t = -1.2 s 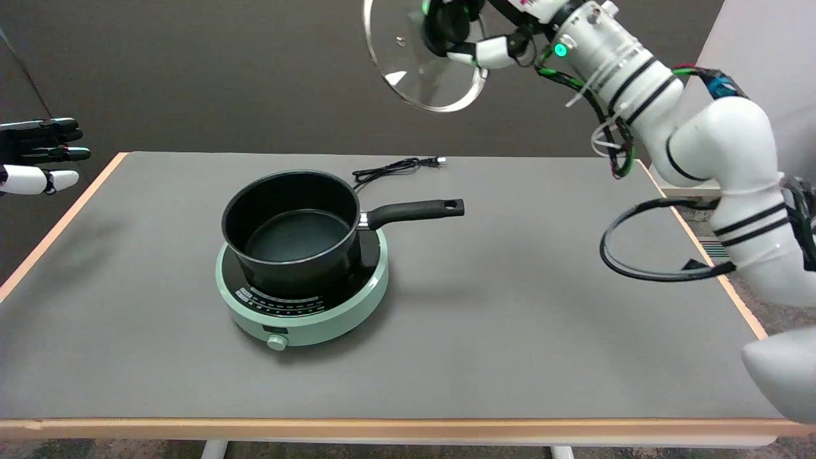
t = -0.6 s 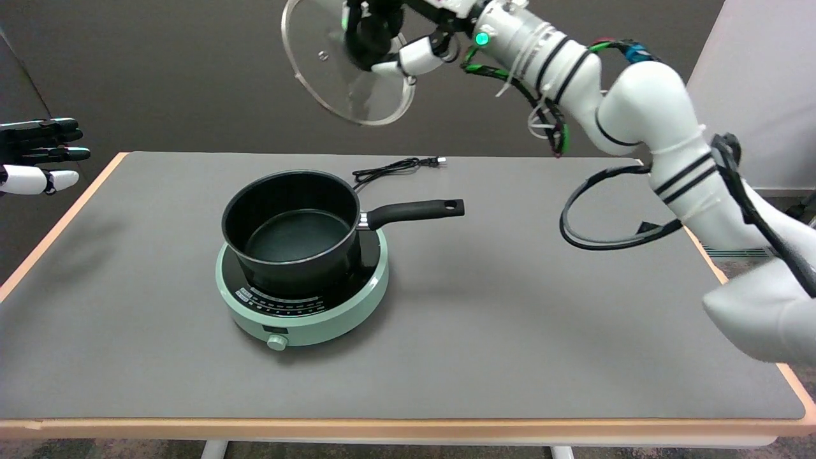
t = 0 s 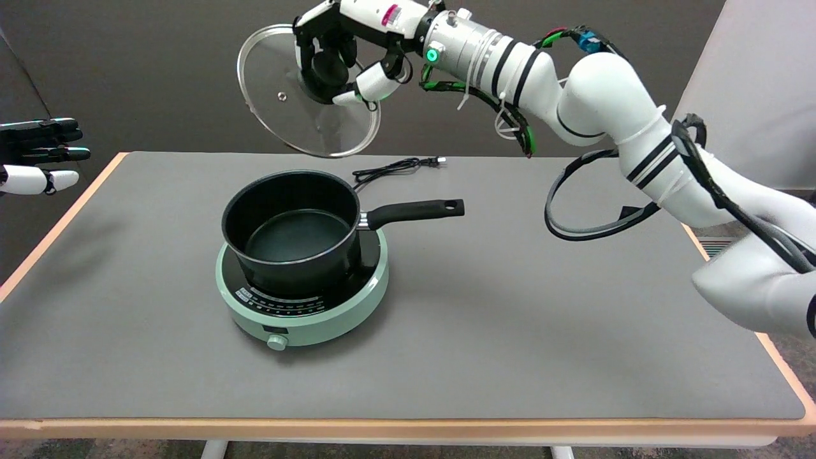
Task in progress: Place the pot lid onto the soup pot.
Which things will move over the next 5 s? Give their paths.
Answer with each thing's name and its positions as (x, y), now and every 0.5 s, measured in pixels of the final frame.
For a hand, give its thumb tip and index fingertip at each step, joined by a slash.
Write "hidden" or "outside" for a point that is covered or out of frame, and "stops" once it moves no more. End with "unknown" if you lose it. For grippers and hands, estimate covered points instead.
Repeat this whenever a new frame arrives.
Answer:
glass pot lid with black knob: (310, 91) (314, 107) (305, 131) (297, 156) (288, 180) (296, 197) (289, 208) (284, 215) (287, 215) stops
right robot hand: (335, 98)/(312, 87) (337, 113)/(311, 102) (328, 133)/(300, 123) (320, 152)/(290, 144) (311, 171)/(279, 166) (315, 185)/(284, 183) (306, 195)/(276, 194) (298, 201)/(268, 200) (301, 201)/(271, 199) stops

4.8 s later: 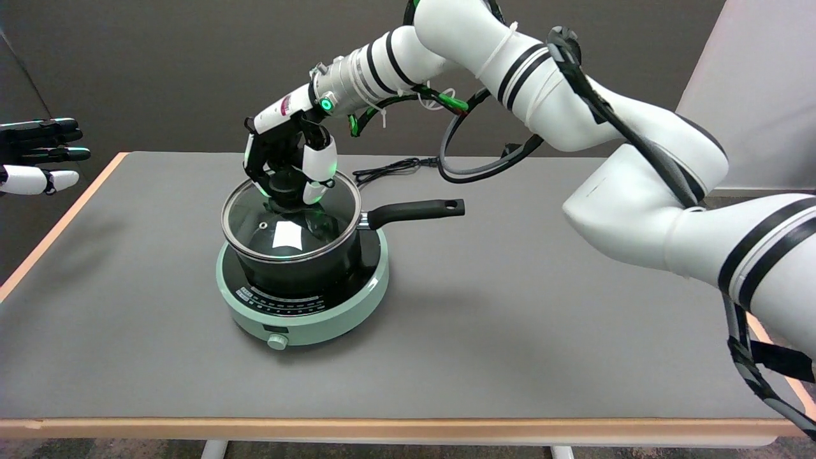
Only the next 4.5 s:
right robot hand: (306, 201)/(275, 199) (310, 199)/(278, 198) (309, 195)/(272, 195) (303, 192)/(265, 182) (298, 189)/(259, 170) (313, 161)/(275, 131) (342, 116)/(307, 76) (388, 70)/(361, 19) (510, 32)/(536, 6) (599, 3)/(631, 0)

